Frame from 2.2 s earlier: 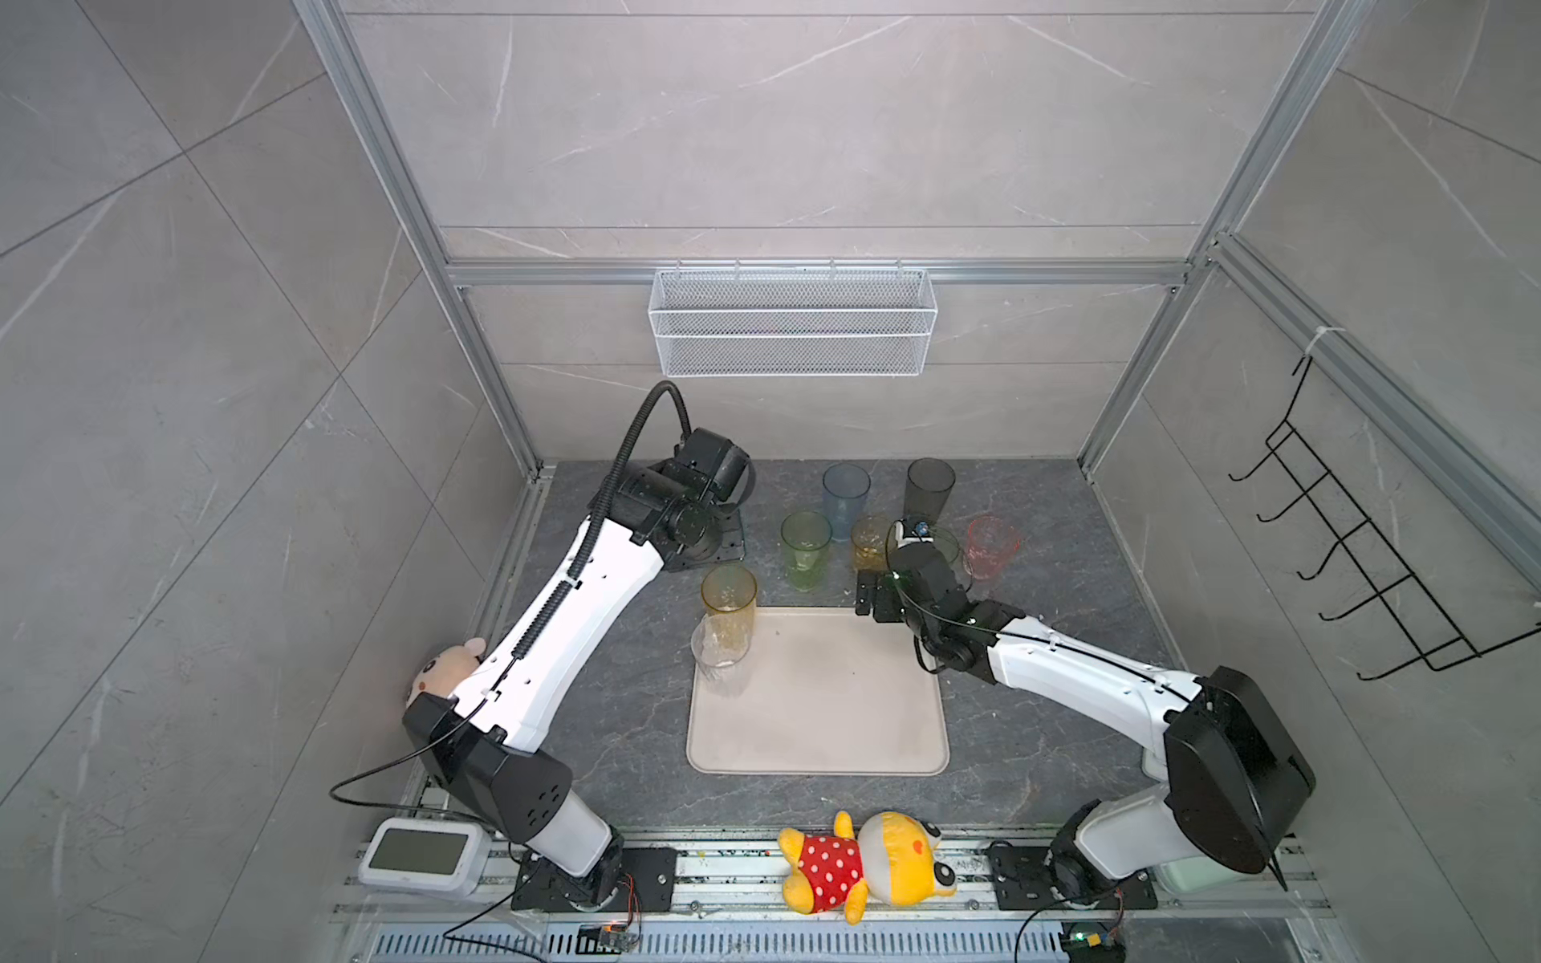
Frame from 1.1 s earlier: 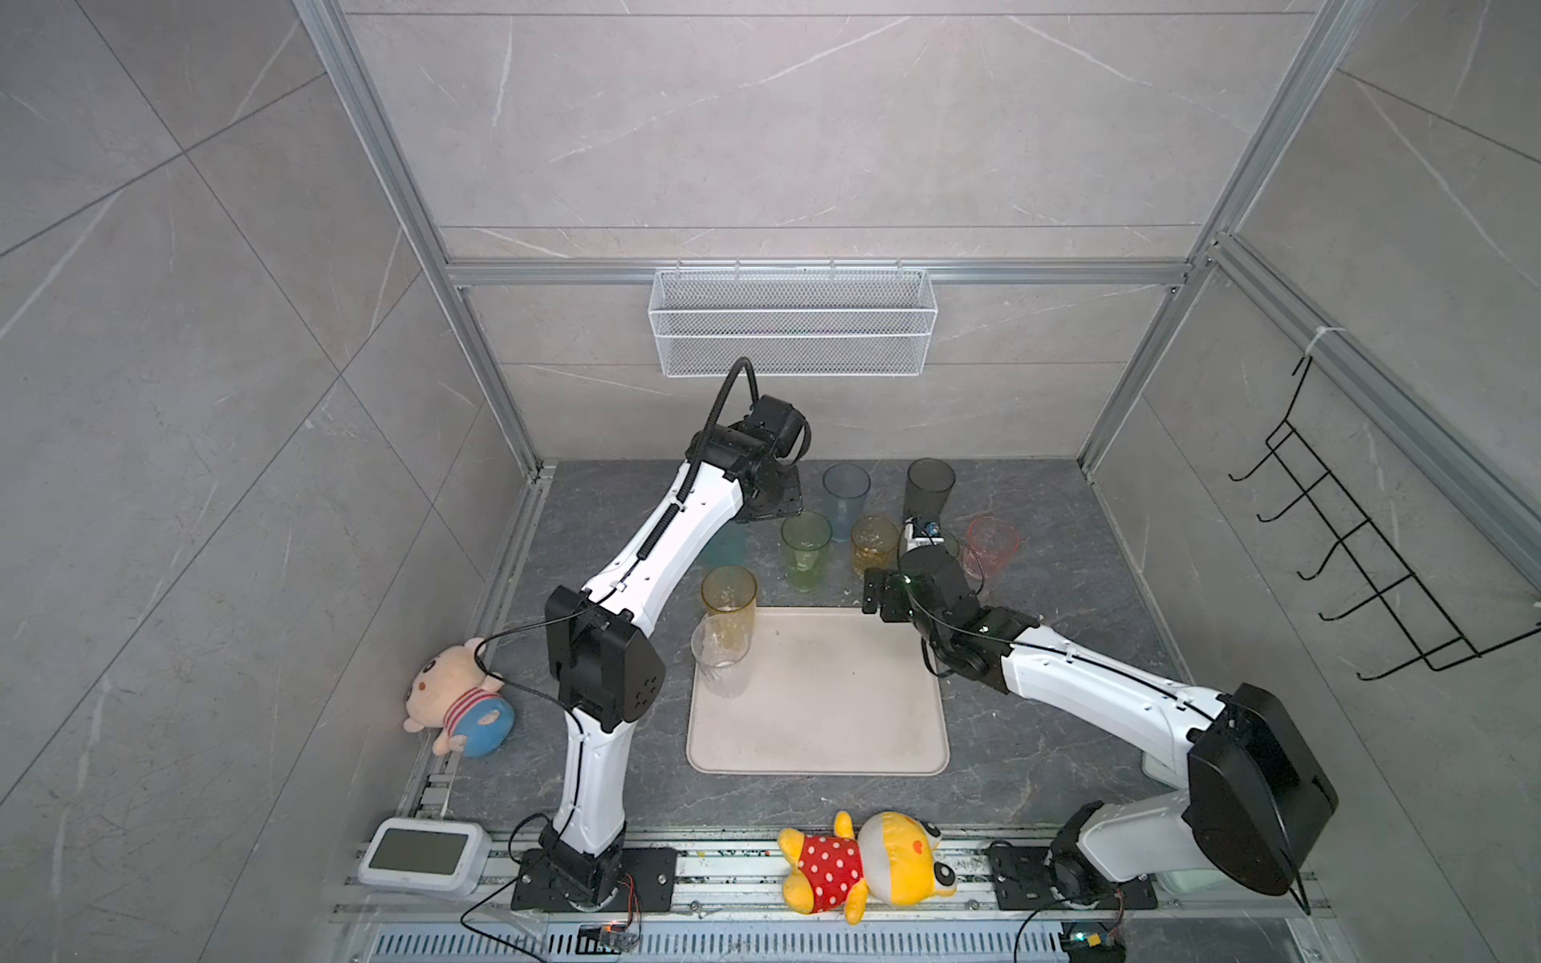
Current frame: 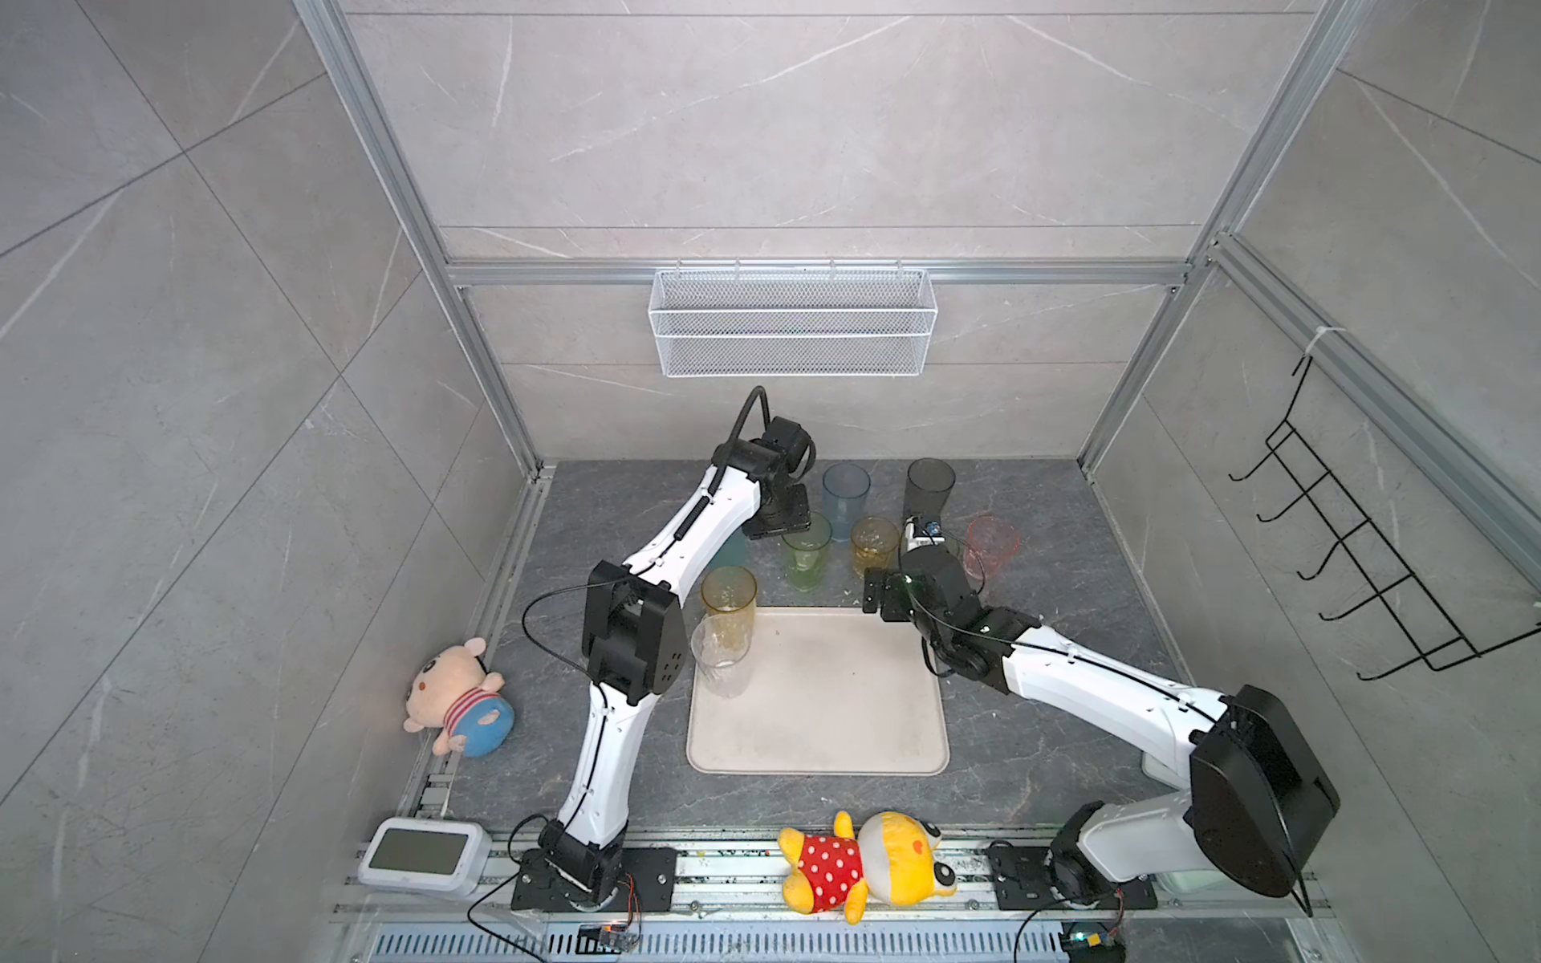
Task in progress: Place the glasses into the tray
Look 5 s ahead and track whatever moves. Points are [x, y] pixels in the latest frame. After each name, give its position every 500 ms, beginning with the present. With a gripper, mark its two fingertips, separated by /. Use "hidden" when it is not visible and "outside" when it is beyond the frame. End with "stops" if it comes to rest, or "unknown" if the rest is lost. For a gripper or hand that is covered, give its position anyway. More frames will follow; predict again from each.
tall green glass: [804, 547] [804, 547] [810, 544] [811, 538] [811, 539] [811, 568] [819, 596] [807, 627] [764, 675] [729, 710] [711, 723]
robot's left gripper: [772, 530]/[801, 526] [781, 538]/[803, 534] [788, 536]/[795, 535] [788, 539]/[792, 538] [787, 534]/[791, 533] [786, 564]/[791, 563] [794, 586]/[799, 586] [773, 621]/[778, 622] [725, 677]/[731, 677] [691, 714]/[697, 714] [666, 735]/[671, 735]

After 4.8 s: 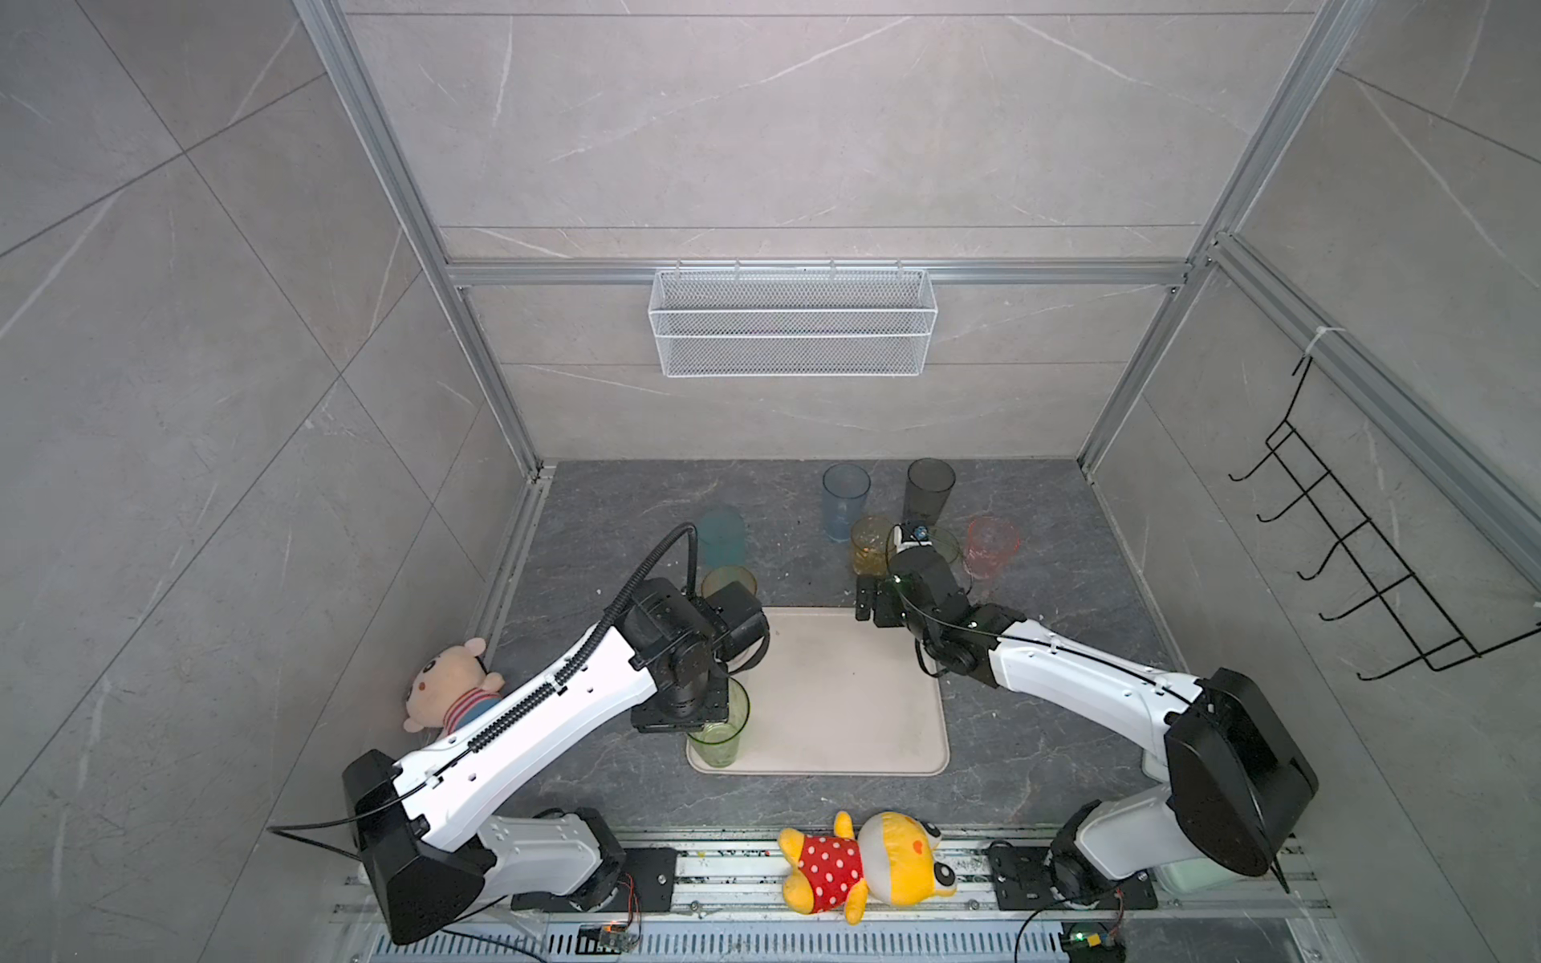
robot's left gripper: [679, 722]/[684, 722] [666, 737]/[671, 737] [675, 728]/[680, 727] [681, 726]/[686, 725] [685, 727]/[690, 726] [678, 728]/[699, 724] [677, 688]/[718, 683] [661, 637]/[708, 633] [617, 626]/[676, 615] [606, 635]/[677, 621] [607, 637]/[677, 623]
robot's right gripper: [858, 584]/[915, 582] [857, 582]/[914, 581] [856, 584]/[913, 582] [856, 584]/[914, 582] [856, 584]/[914, 582] [856, 582]/[913, 581] [859, 580]/[917, 579] [857, 538]/[918, 538] [842, 490]/[903, 489] [840, 465]/[899, 465] [836, 455]/[890, 457]

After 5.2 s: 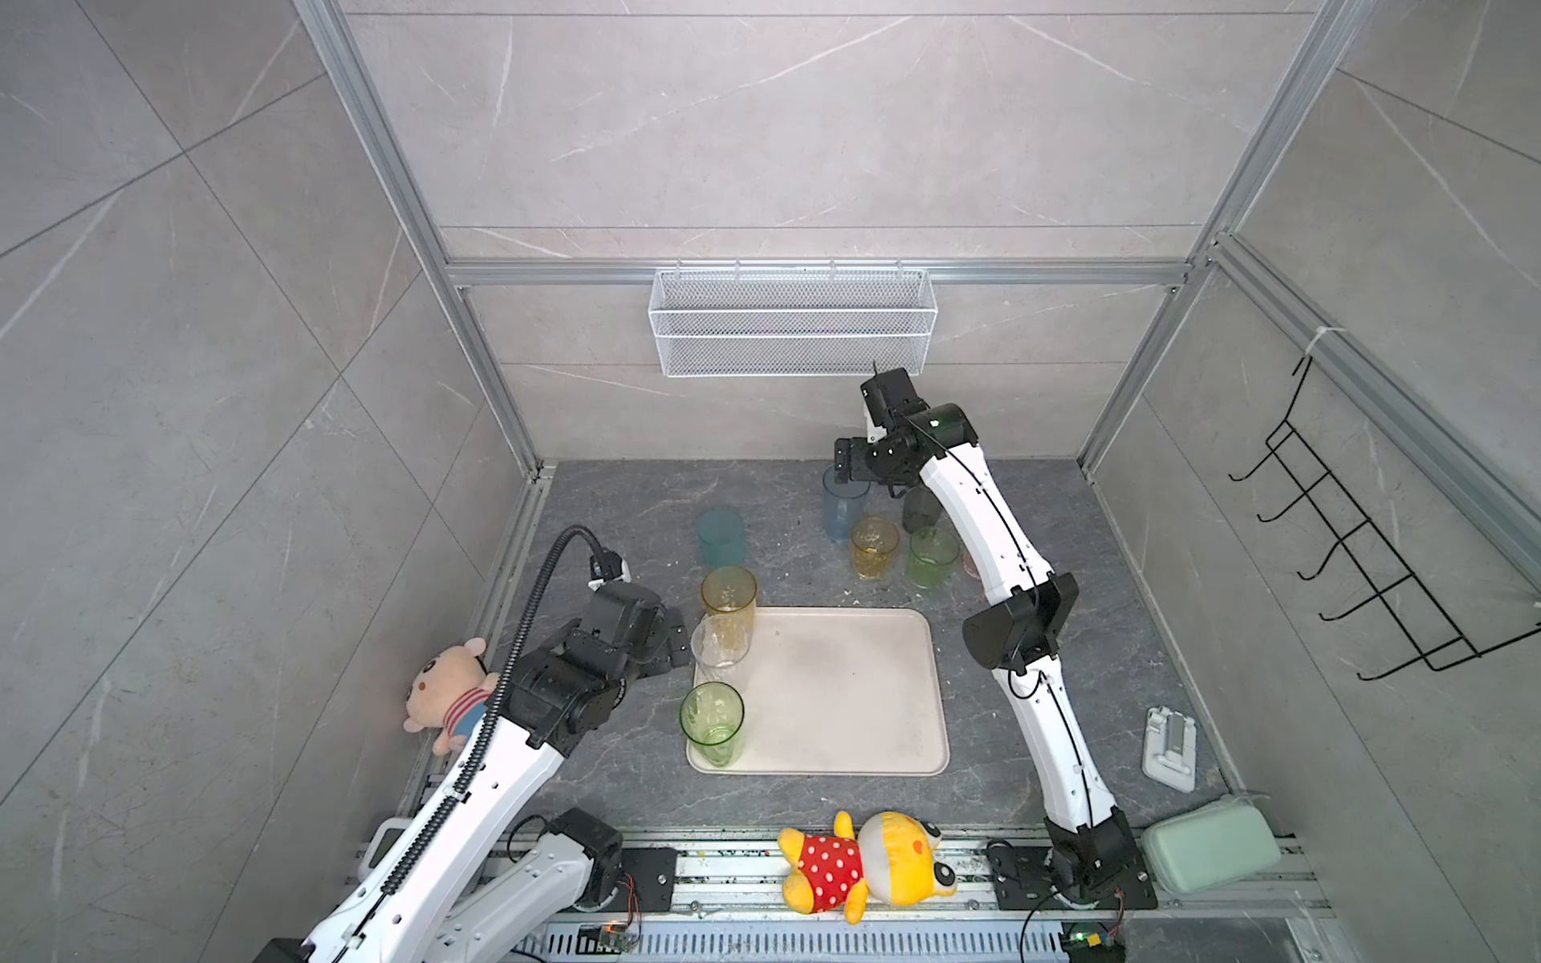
tall blue glass: [845, 501] [845, 501] [845, 501] [845, 501] [839, 499] [839, 491] [841, 484] [844, 495] [846, 542] [839, 584] [832, 600]
robot's right gripper: [838, 471]/[889, 472] [841, 478]/[882, 479] [848, 484]/[876, 485] [853, 486]/[868, 487] [858, 486]/[864, 486] [857, 489]/[860, 489] [868, 464]/[871, 464] [873, 481]/[876, 481] [877, 521]/[879, 520] [866, 568]/[869, 567] [859, 577]/[862, 576]

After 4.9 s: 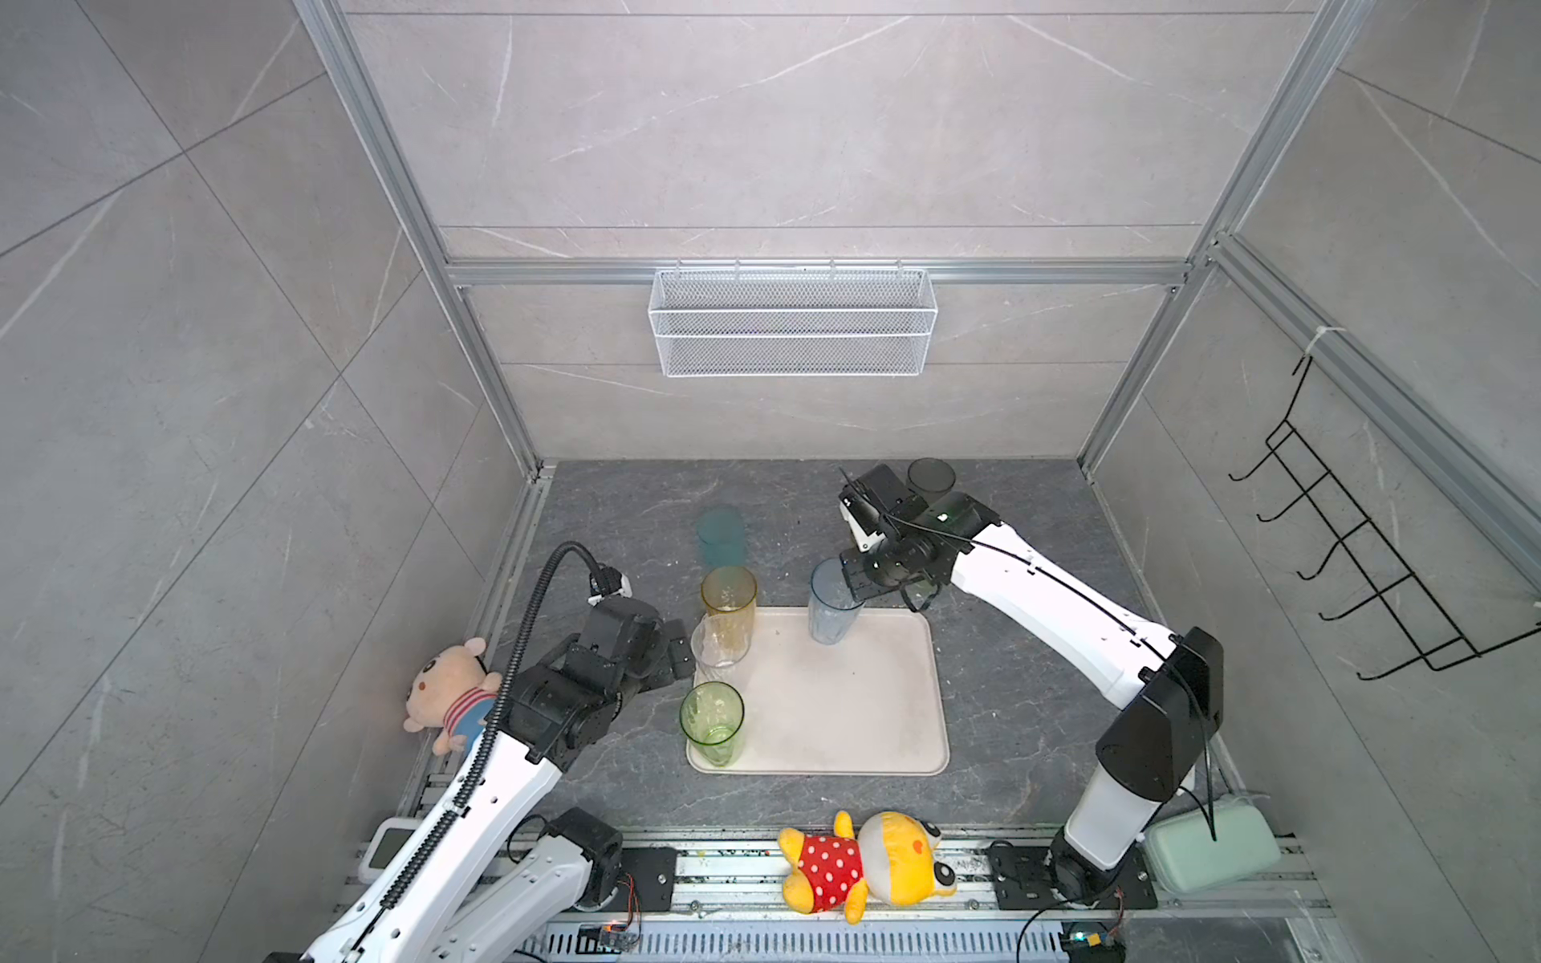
robot's left gripper: [615, 655]/[682, 637] [615, 658]/[682, 640] [616, 658]/[683, 641] [616, 658]/[683, 641] [616, 658]/[684, 641] [617, 658]/[685, 641] [617, 658]/[684, 640] [610, 656]/[678, 638] [599, 659]/[667, 639] [584, 658]/[653, 636] [580, 658]/[649, 637]
robot's right gripper: [860, 578]/[863, 577] [853, 583]/[856, 582] [849, 584]/[852, 584] [849, 586]/[852, 586] [846, 588]/[855, 585] [838, 586]/[862, 578] [829, 567]/[875, 554] [808, 532]/[862, 520] [777, 518]/[827, 508] [743, 514]/[791, 504] [729, 524]/[776, 516]

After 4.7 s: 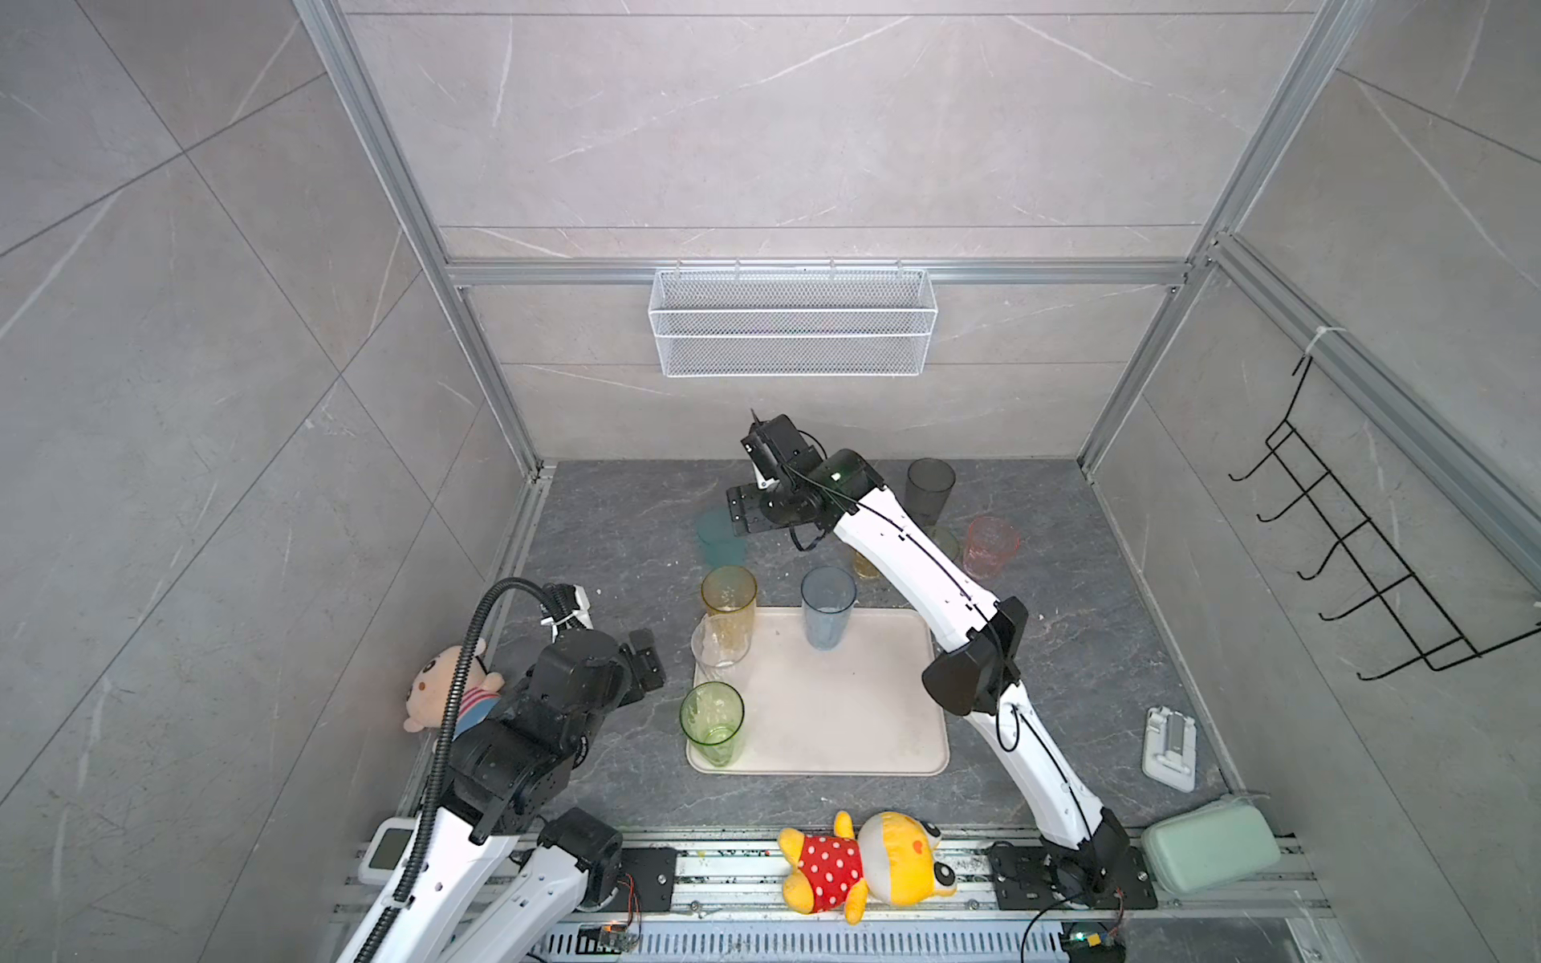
frosted teal glass: [720, 537] [720, 537] [720, 537] [720, 537] [722, 537] [715, 537] [719, 518] [730, 502] [766, 499] [820, 501] [863, 521]
robot's left gripper: [582, 658]/[651, 636] [580, 658]/[649, 637] [581, 659]/[650, 638] [581, 659]/[649, 638] [581, 659]/[649, 638] [581, 661]/[648, 640] [580, 662]/[648, 641] [586, 657]/[652, 636] [602, 651]/[667, 632] [610, 647]/[674, 629] [621, 640]/[684, 623]
robot's right gripper: [733, 515]/[781, 505] [725, 528]/[771, 521] [718, 531]/[761, 527] [729, 529]/[760, 528] [735, 529]/[750, 529] [739, 530]/[741, 530] [741, 529]/[743, 529] [754, 486]/[756, 486] [792, 483]/[794, 483] [859, 485]/[862, 485] [893, 506]/[895, 505]

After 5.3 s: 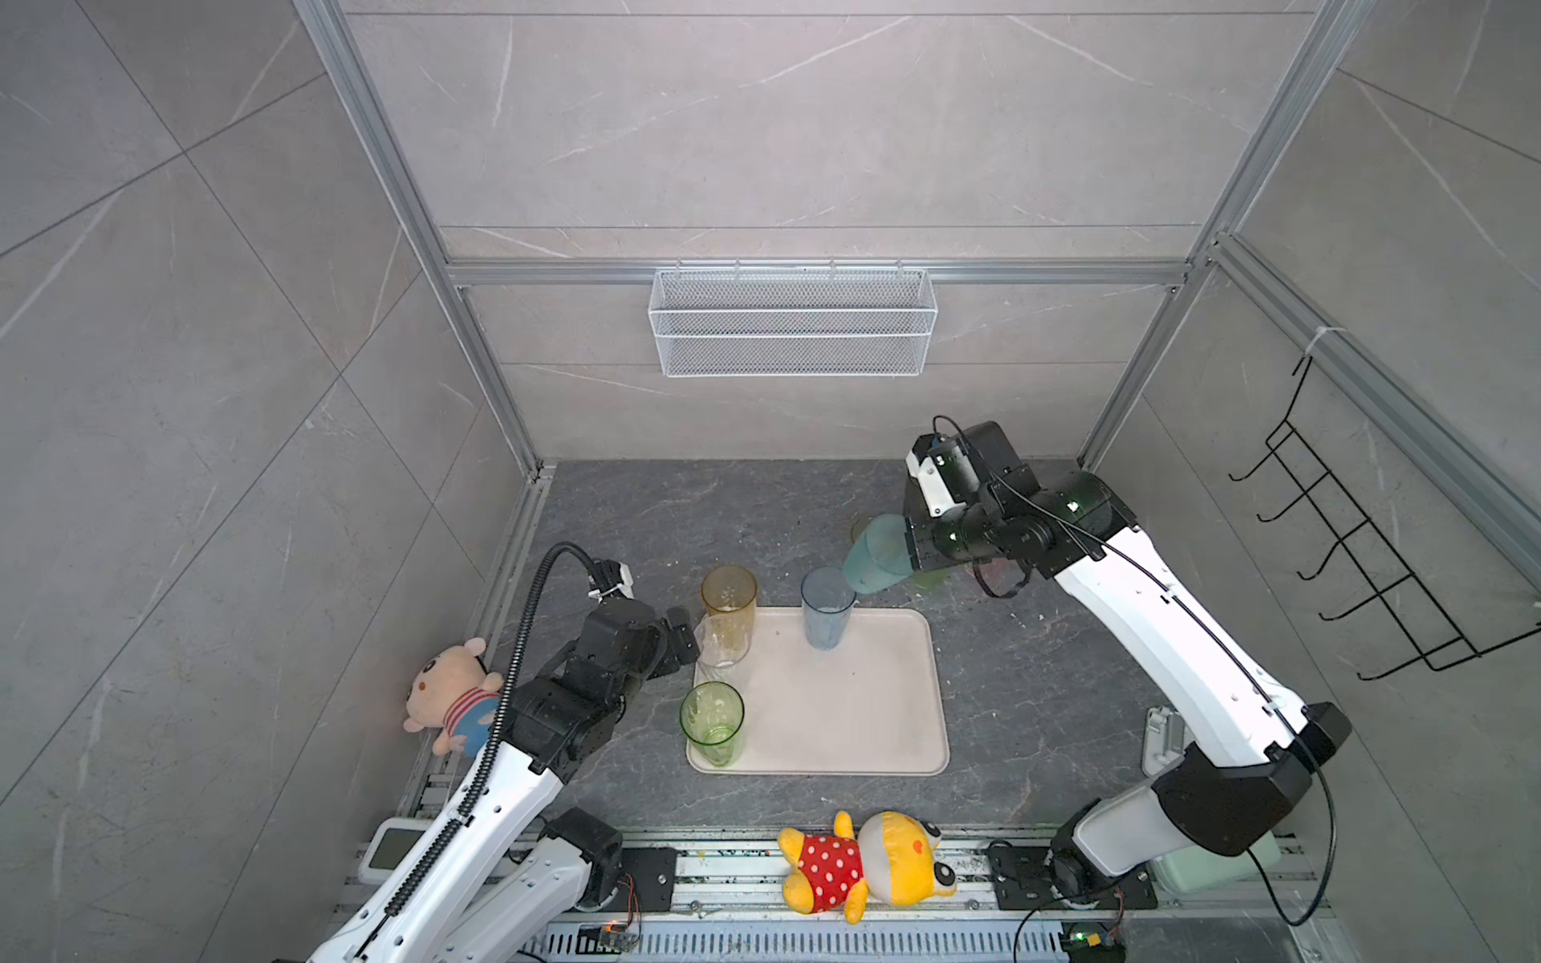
frosted teal glass: [881, 554] [898, 609] [876, 642] [845, 669] [832, 674] stops
robot's right gripper: [912, 541]/[914, 540] [926, 596]/[929, 595] [907, 633]/[909, 632] [871, 654]/[874, 653] [857, 658]/[859, 657] [854, 659]/[856, 658] [848, 653]/[850, 653] [846, 652]/[849, 651] [833, 651]/[855, 643] [837, 641]/[874, 628] [864, 614]/[913, 599]

